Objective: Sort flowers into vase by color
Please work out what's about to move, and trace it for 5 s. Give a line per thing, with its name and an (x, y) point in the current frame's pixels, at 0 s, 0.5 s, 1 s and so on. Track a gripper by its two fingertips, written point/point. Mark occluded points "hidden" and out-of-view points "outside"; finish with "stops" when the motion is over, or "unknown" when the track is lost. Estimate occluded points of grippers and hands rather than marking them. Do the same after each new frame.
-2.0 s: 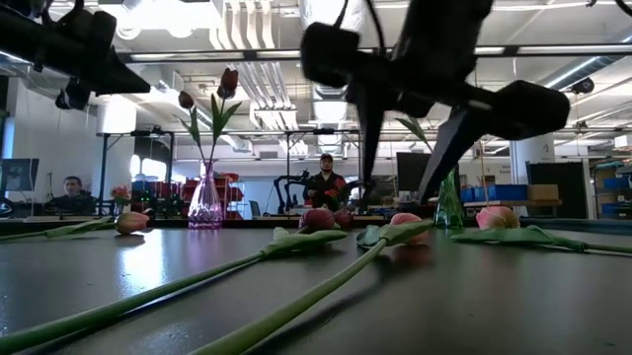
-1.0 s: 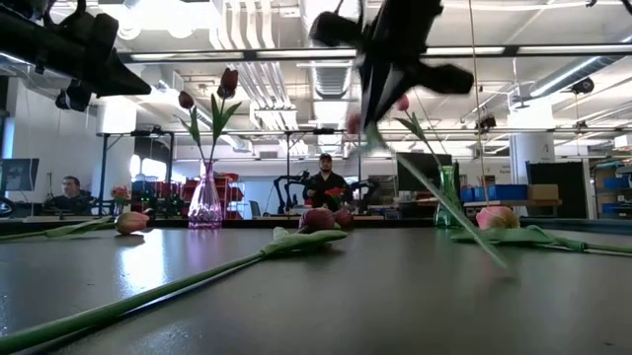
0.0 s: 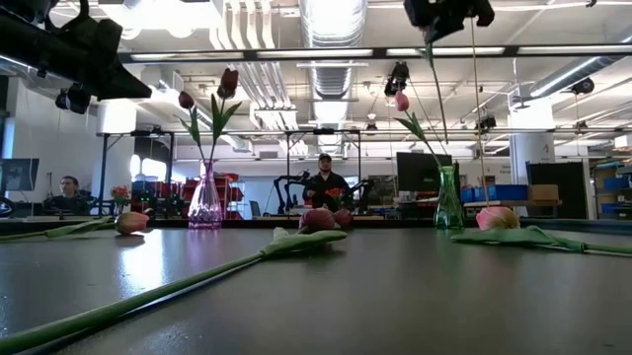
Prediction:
pink tulip: (431, 57) (427, 85) (428, 105) (436, 128) (435, 133) stops
dark red tulip: (340, 219) (340, 219) (340, 219) (340, 219) (340, 219) (340, 219) (340, 219) (340, 219) (341, 220) (347, 193) (364, 127)
robot's right gripper: (428, 44)/(428, 44) (422, 67)/(422, 67) (422, 83)/(422, 83) (433, 107)/(433, 107) (428, 107)/(437, 105) (405, 80)/(417, 83) (353, 121)/(366, 127) (327, 195)/(346, 201) (319, 223)/(332, 226) (328, 233)/(333, 234) (348, 196)/(348, 196)

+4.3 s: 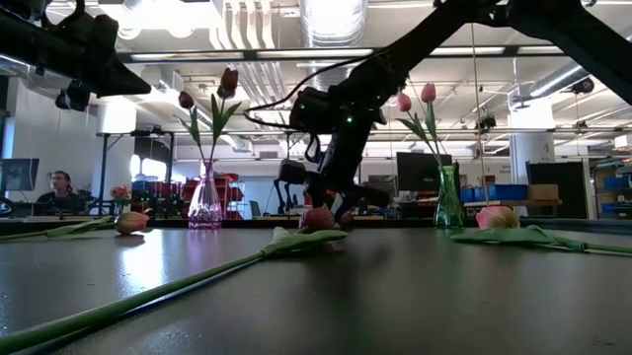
dark red tulip: (341, 220) (357, 153) (374, 87) (390, 21) (431, 57) (453, 87) (443, 107) (439, 115) (436, 123) (434, 130) (434, 133)
robot's right gripper: (318, 226)/(328, 228) (344, 221)/(344, 221) (337, 125)/(337, 125) (390, 23)/(390, 23) (444, 49)/(444, 49) (453, 87)/(453, 87) (444, 106)/(444, 106) (440, 114)/(440, 114) (434, 124)/(436, 124) (434, 116)/(445, 117) (441, 99)/(450, 103)

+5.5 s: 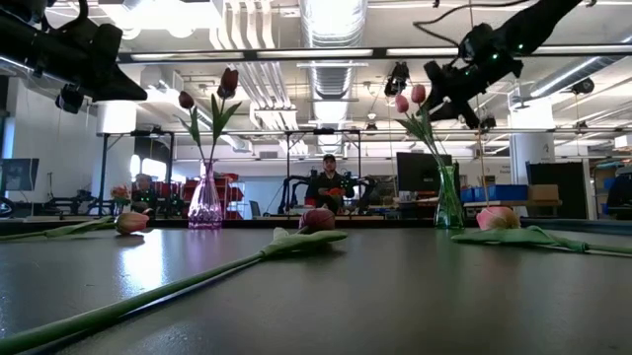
dark red tulip: (427, 137) (417, 140) stops
robot's right gripper: (420, 113)/(425, 118) (422, 106)/(427, 112) (434, 50)/(440, 56) (404, 33)/(410, 38) (439, 35)/(443, 38) (430, 89)/(431, 90) (430, 124)/(430, 124) (410, 112)/(410, 112) (419, 77)/(421, 79) (387, 72)/(397, 78) (378, 98)/(393, 102)

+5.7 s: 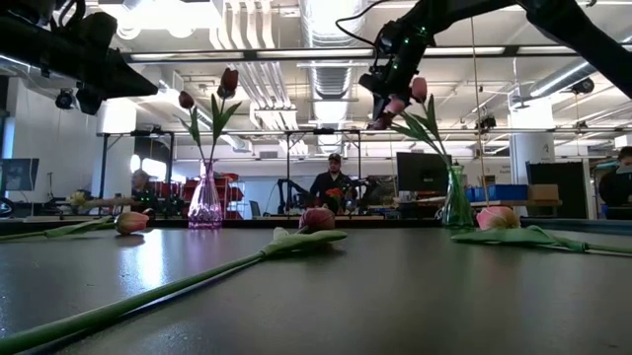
dark red tulip: (421, 138) (419, 122) (402, 68) (362, 18) (313, 12) (283, 14) (276, 12) (269, 9) (237, 9) (208, 36) (208, 60)
robot's left gripper: (157, 92)/(157, 92) (157, 92)/(157, 92) (159, 86)/(159, 86) (165, 45)/(165, 45) (197, 23)/(198, 14) outside outside outside outside (213, 21)/(213, 21) (219, 70)/(219, 70)
robot's right gripper: (377, 118)/(387, 120) (381, 109)/(381, 109) (375, 37)/(375, 37) outside outside outside outside outside outside outside outside

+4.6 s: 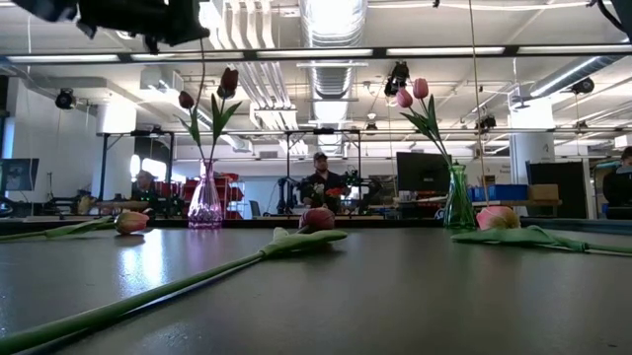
dark red tulip: (202, 42) (209, 64) (214, 80) (212, 82) (210, 104) (205, 126) (201, 127) (199, 125) (215, 130) (225, 133) (225, 133)
robot's left gripper: (210, 33)/(210, 33) (222, 70)/(222, 70) (225, 78)/(225, 78) (221, 82)/(221, 82) (219, 99)/(222, 97) (210, 102)/(214, 101) (205, 100)/(208, 99) (184, 101)/(194, 98) (142, 93)/(152, 86) (88, 82)/(97, 62) (81, 123)/(95, 105)

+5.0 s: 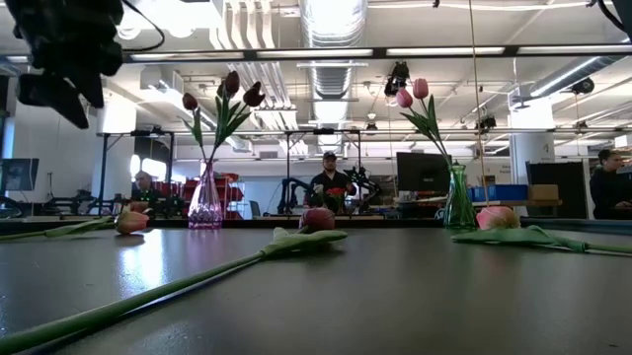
pink tulip: (77, 229) (77, 229) (77, 229) (124, 170) (203, 69) (244, 26) (265, 12) (306, 6) (367, 7) (436, 24) (449, 63)
robot's left gripper: (81, 123)/(95, 105) (75, 189)/(97, 181) (77, 229)/(91, 228) (110, 217)/(111, 217) (226, 48)/(226, 48) outside outside outside outside outside outside
robot's right gripper: outside outside outside outside outside outside outside outside outside (428, 6)/(428, 6) (445, 64)/(445, 64)

